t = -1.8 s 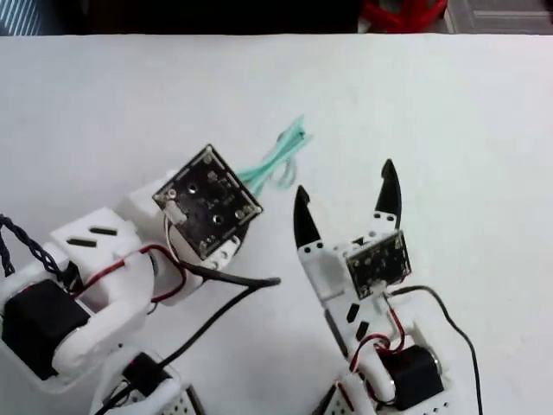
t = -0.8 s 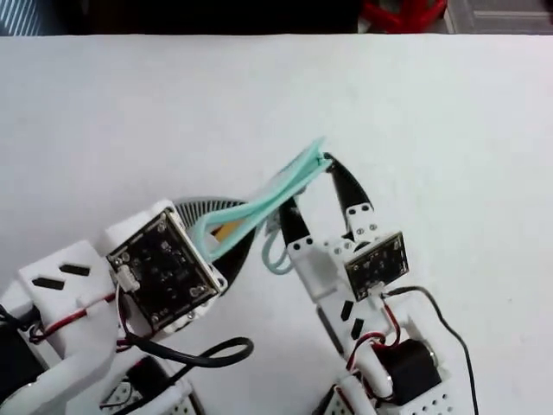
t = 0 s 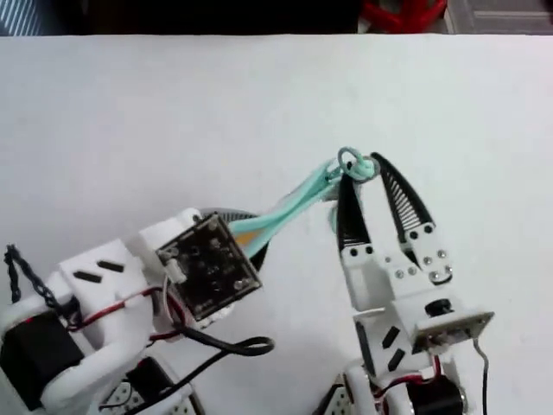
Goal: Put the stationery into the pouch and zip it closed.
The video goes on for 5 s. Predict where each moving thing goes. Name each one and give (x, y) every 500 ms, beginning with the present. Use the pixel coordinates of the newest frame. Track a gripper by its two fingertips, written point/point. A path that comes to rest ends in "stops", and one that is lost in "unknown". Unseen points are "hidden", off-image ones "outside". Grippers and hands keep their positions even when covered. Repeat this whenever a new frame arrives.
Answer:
clear zipper pouch with teal trim: (279, 212) (298, 205) (274, 196) (252, 192) (249, 198) (250, 204) (251, 210) (282, 229) (282, 240) (248, 255) (197, 258)
left gripper: (266, 219)/(271, 226) (289, 211)/(294, 218) (273, 195)/(279, 201) (252, 188)/(258, 195) (251, 179)/(257, 185) (255, 170)/(262, 174) (259, 160)/(267, 163) (299, 180)/(307, 183) (301, 183)/(324, 198) (273, 194)/(313, 222) (207, 178)/(249, 202)
right gripper: (347, 168)/(373, 154) (371, 166)/(397, 157) (350, 170)/(361, 165) (342, 170)/(382, 159) (340, 173)/(387, 160) (338, 176)/(383, 165) (335, 182)/(378, 172) (311, 210)/(353, 195) (318, 201)/(362, 195) (326, 195)/(390, 183) (329, 195)/(392, 185)

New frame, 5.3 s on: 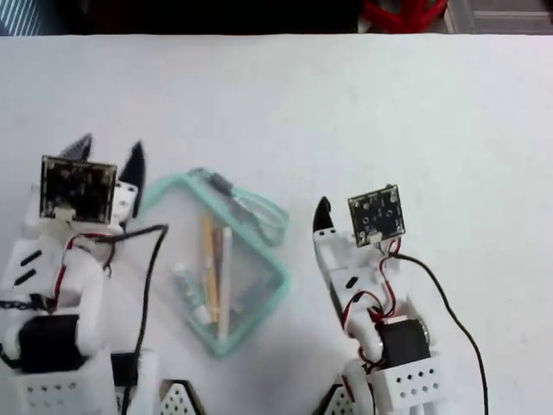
clear zipper pouch with teal trim: (197, 258) (197, 258) (197, 258) (197, 258) (202, 262) (202, 262) (202, 262) (202, 262) (216, 270) (231, 278) (231, 278)
left gripper: (90, 133)/(140, 141) (91, 160)/(129, 163) (92, 186)/(119, 185) (93, 213)/(108, 207) (109, 216)/(125, 216) (138, 204)/(155, 212) (73, 163)/(118, 188) (94, 215)/(139, 225) (119, 240)/(159, 254) (140, 255)/(175, 276) (135, 254)/(172, 280)

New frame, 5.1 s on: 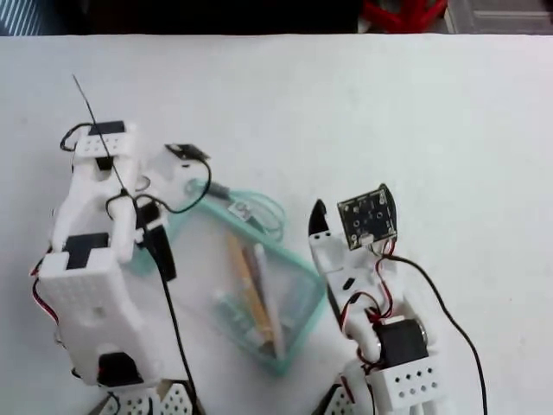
clear zipper pouch with teal trim: (231, 278) (239, 286) (237, 254) (185, 143) (218, 182) (238, 206) (238, 206) (238, 206) (251, 212) (270, 232) (278, 241)
left gripper: (134, 254)/(171, 280) (160, 262)/(167, 269) (168, 207)/(174, 210) (182, 134)/(189, 138) (217, 77)/(225, 80) (233, 60)/(245, 61) (125, 115)/(149, 123) (121, 156)/(143, 162) (156, 174)/(167, 181) (178, 221)/(190, 227) (153, 210)/(177, 236)
right gripper: (320, 199)/(384, 183) (320, 199)/(384, 183) (320, 199)/(384, 183) (320, 195)/(384, 180) (296, 203)/(361, 181) (286, 214)/(353, 191) (285, 214)/(347, 194) (284, 216)/(345, 196) (284, 216)/(345, 196) (284, 218)/(345, 194) (287, 217)/(348, 193)

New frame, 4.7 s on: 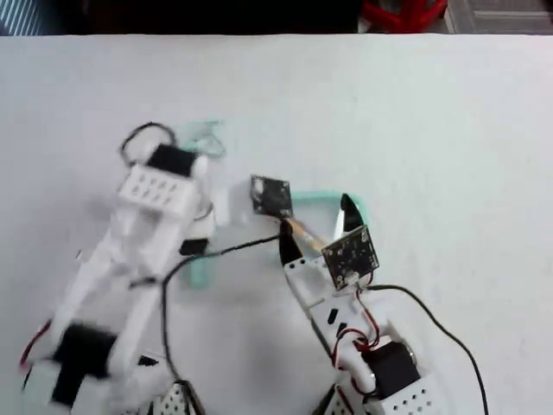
clear zipper pouch with teal trim: (278, 240) (278, 242) (278, 242) (289, 242) (333, 235) (341, 223) (344, 213) (346, 205) (350, 202) (332, 203) (297, 207)
left gripper: (187, 240)/(199, 246) (130, 189)/(163, 229) (164, 233)/(186, 254) (192, 243)/(205, 260) (249, 239)/(258, 247) (274, 226)/(283, 234) (289, 206)/(298, 214) (298, 187)/(308, 195) (270, 153)/(298, 170) (167, 121)/(223, 139) (72, 141)/(135, 147)
right gripper: (283, 219)/(345, 193) (289, 215)/(351, 193) (334, 198)/(398, 190) (334, 198)/(398, 190) (334, 198)/(398, 190) (334, 230)/(396, 195) (324, 262)/(370, 212) (317, 260)/(352, 212) (321, 225)/(350, 196) (314, 220)/(336, 202) (297, 220)/(315, 209)

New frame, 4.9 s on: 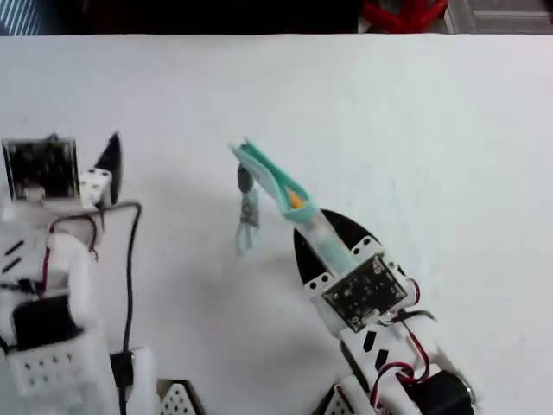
clear zipper pouch with teal trim: (296, 207) (302, 204) (305, 202) (296, 209) (293, 213) (292, 212) (291, 209) (261, 207) (268, 201) (269, 205) (259, 199)
left gripper: (54, 134)/(118, 132) (143, 171)/(207, 207) (205, 170)/(264, 187) (225, 169)/(272, 189) (226, 158)/(257, 177) (220, 144)/(238, 160) (202, 131)/(212, 134) (192, 124)/(202, 128) (205, 142)/(216, 148) (209, 142)/(222, 150) (244, 185)/(258, 191)
right gripper: (296, 220)/(313, 209) (304, 219)/(322, 207) (308, 216)/(327, 206) (295, 222)/(314, 212) (290, 224)/(309, 214) (291, 223)/(311, 213) (296, 222)/(314, 212) (273, 235)/(291, 220) (274, 223)/(304, 196) (274, 221)/(292, 208) (267, 208)/(280, 195)

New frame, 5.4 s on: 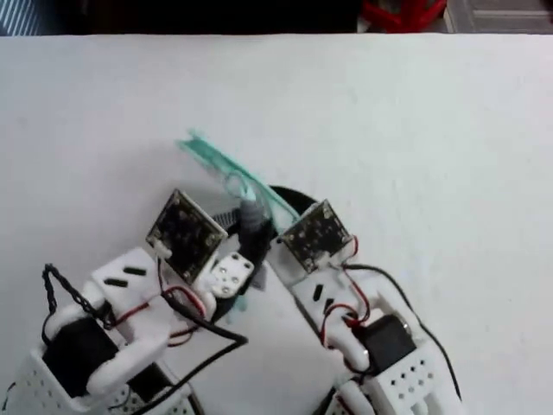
clear zipper pouch with teal trim: (243, 191) (242, 184) (242, 177) (275, 205) (281, 203) (266, 206) (254, 201) (243, 196) (233, 192) (232, 193) (224, 197)
left gripper: (259, 208)/(272, 217) (262, 213)/(275, 222) (266, 219)/(278, 226) (198, 153)/(213, 159) (200, 150)/(215, 153) (192, 145)/(206, 150) (189, 146)/(203, 150) (186, 146)/(199, 150) (183, 147)/(196, 150) (183, 148)/(197, 152) (208, 159)/(223, 164)
right gripper: (258, 195)/(269, 185) (263, 198)/(275, 189) (269, 202)/(281, 193) (278, 214)/(310, 189) (279, 217)/(314, 189) (282, 221)/(325, 189) (274, 208)/(317, 174) (266, 195)/(310, 158) (267, 177)/(307, 141) (299, 137)/(322, 121) (303, 120)/(314, 118)

